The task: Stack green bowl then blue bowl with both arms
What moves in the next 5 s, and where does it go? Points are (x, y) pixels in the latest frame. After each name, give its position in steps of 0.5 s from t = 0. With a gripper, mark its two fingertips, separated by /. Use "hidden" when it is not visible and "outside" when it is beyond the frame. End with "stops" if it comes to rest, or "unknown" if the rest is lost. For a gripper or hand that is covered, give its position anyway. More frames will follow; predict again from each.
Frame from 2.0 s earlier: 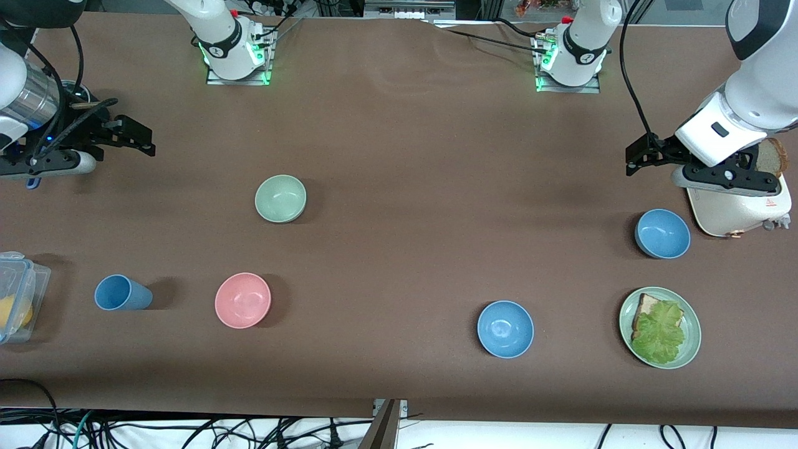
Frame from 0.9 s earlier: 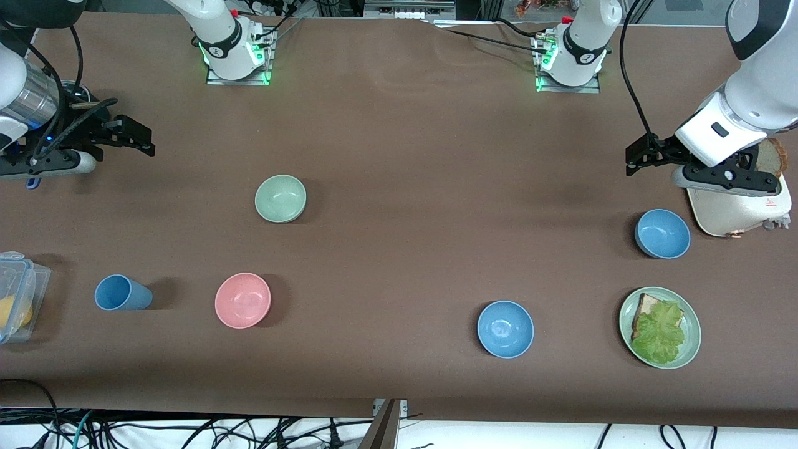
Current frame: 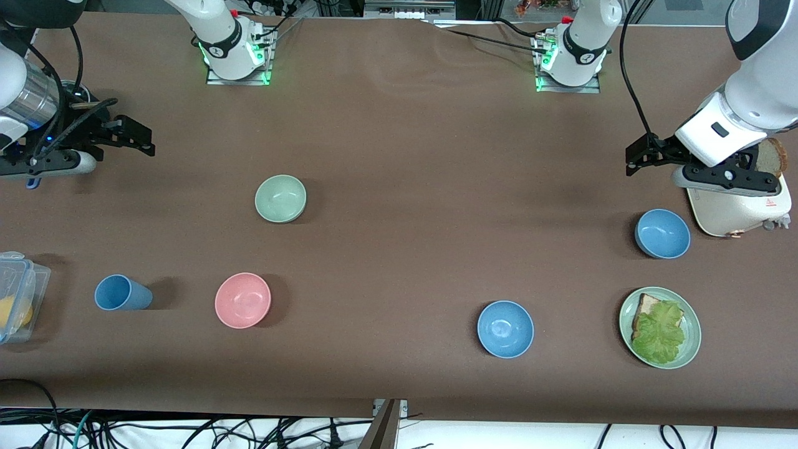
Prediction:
green bowl: (281, 198) (281, 198) (281, 198) (281, 198) (281, 198) (281, 198) (281, 198) (281, 198) (298, 203) (321, 209) (357, 213)
robot's right gripper: (105, 156)/(151, 151) (108, 159)/(154, 154) (108, 160)/(154, 156) (109, 160)/(155, 156) (144, 182)/(184, 179) (196, 203)/(231, 200) (235, 210)/(267, 208) (250, 211)/(274, 210) (263, 211)/(265, 211) (289, 210)/(291, 210) (386, 206)/(388, 206)

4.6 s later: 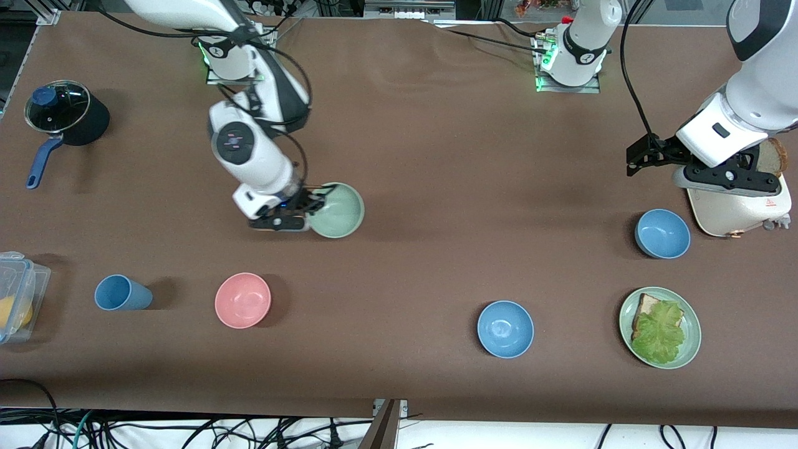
green bowl: (335, 211) (365, 213) (395, 216) (424, 218) stops
blue bowl: (662, 233) (662, 233) (662, 233) (662, 233) (662, 233) (662, 233) (662, 233) (662, 233) (658, 232) (637, 227) (581, 218)
robot's left gripper: (630, 171)/(678, 178) (630, 172)/(678, 178) (630, 172)/(678, 178) (630, 172)/(678, 178) (642, 176)/(689, 181) (680, 209)/(720, 217) (677, 233)/(710, 247) (663, 239)/(691, 257) (675, 244)/(680, 248) (678, 244)/(679, 245) (645, 238)/(647, 239)
robot's right gripper: (312, 211)/(314, 211) (399, 208)/(401, 209) (399, 217)/(411, 220) (331, 226)/(365, 236) (219, 215)/(259, 219) (135, 157)/(179, 159) (100, 143)/(145, 142) (97, 143)/(144, 144) (91, 145)/(139, 146) (87, 150)/(137, 151) (99, 151)/(148, 150)

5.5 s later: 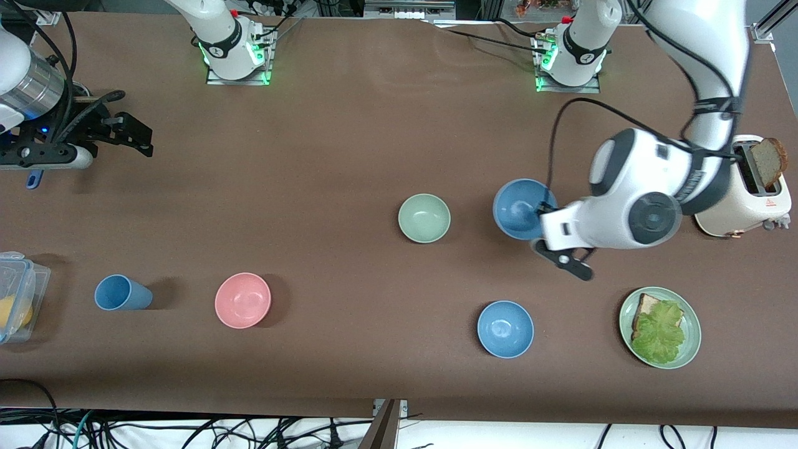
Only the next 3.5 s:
blue bowl: (524, 208) (448, 207) (425, 215) stops
robot's left gripper: (545, 223)/(547, 224) (470, 222)/(471, 223) (447, 227)/(449, 228) (436, 222)/(446, 227) (452, 212)/(485, 226) (558, 209)/(601, 216) (628, 155)/(679, 162) (647, 175)/(695, 180)

